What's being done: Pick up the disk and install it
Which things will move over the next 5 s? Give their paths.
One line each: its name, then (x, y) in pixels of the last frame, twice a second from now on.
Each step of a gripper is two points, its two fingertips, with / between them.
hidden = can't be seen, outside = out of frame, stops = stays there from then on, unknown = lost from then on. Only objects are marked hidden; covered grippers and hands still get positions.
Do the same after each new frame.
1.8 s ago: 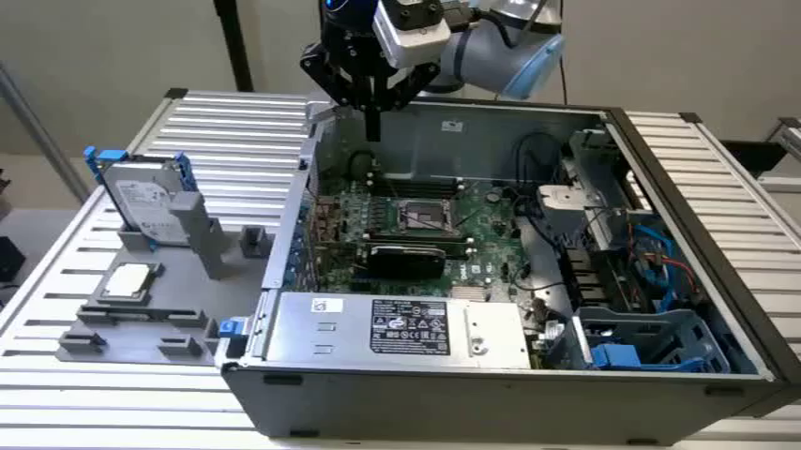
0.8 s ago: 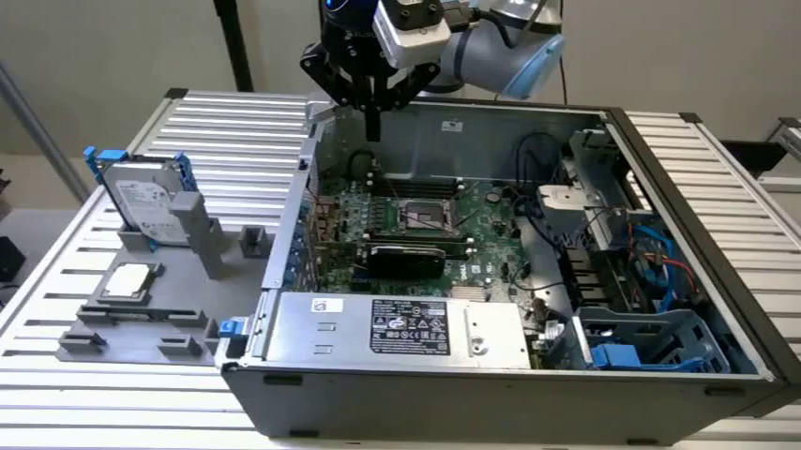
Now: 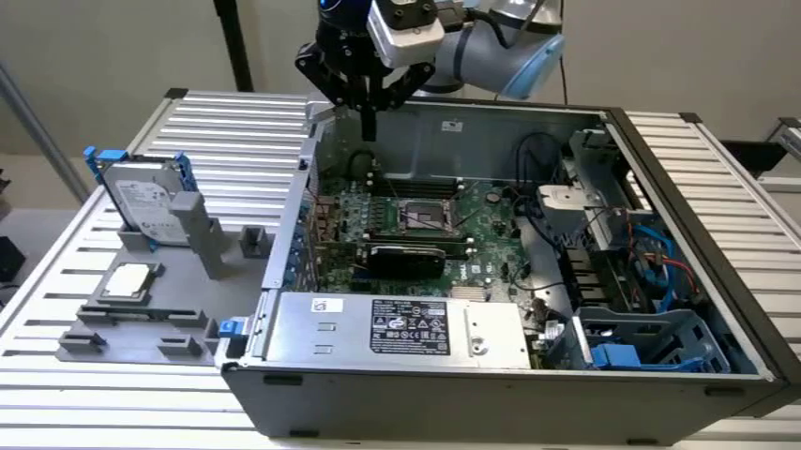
gripper: (381, 121)/(381, 121) (365, 120)/(365, 120) (347, 118)/(347, 118) (327, 116)/(327, 116) (305, 115)/(305, 115) (284, 114)/(284, 114) (262, 114)/(262, 114) (239, 113)/(239, 113) (217, 113)/(217, 113) (193, 113)/(193, 113) (170, 113)/(170, 113)

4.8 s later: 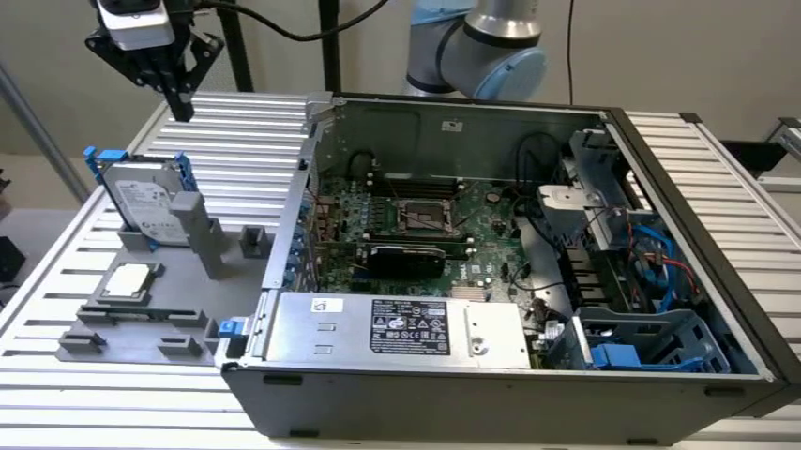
gripper: (180, 113)/(180, 113) (156, 114)/(156, 114) (132, 116)/(132, 116) (107, 119)/(107, 119) (82, 123)/(82, 123) (71, 130)/(71, 130) (68, 138)/(68, 138) stops

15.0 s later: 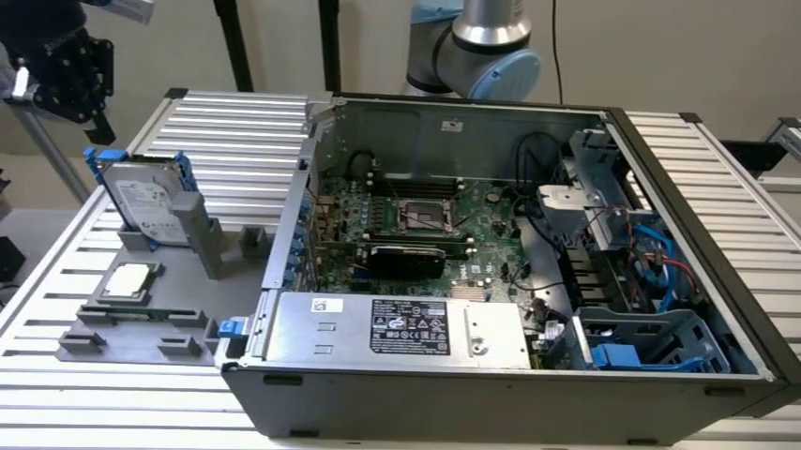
gripper: (85, 146)/(85, 146) (85, 146)/(85, 146) (86, 143)/(86, 143) (89, 108)/(68, 162) (89, 110)/(67, 165) (93, 115)/(68, 170) (93, 118)/(67, 173) (95, 123)/(69, 177) (98, 129)/(73, 184) (100, 136)/(76, 190) (102, 142)/(81, 197)

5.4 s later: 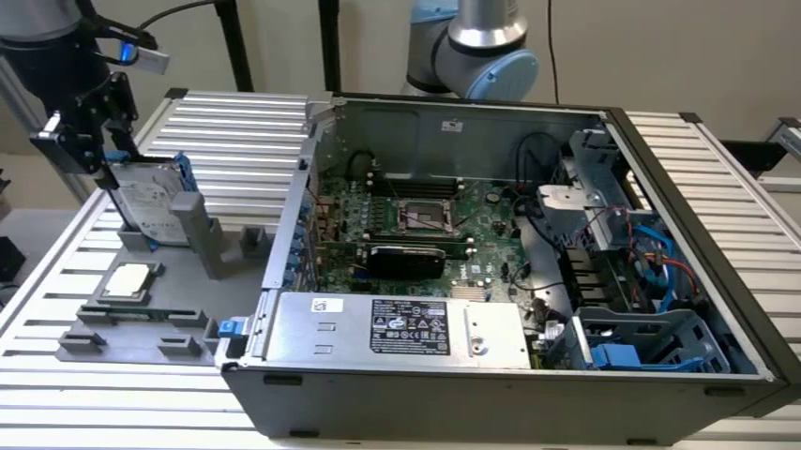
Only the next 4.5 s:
gripper: (103, 147)/(85, 201) (102, 149)/(88, 203) (104, 153)/(90, 206) (105, 155)/(92, 209) (103, 189)/(103, 189) stops

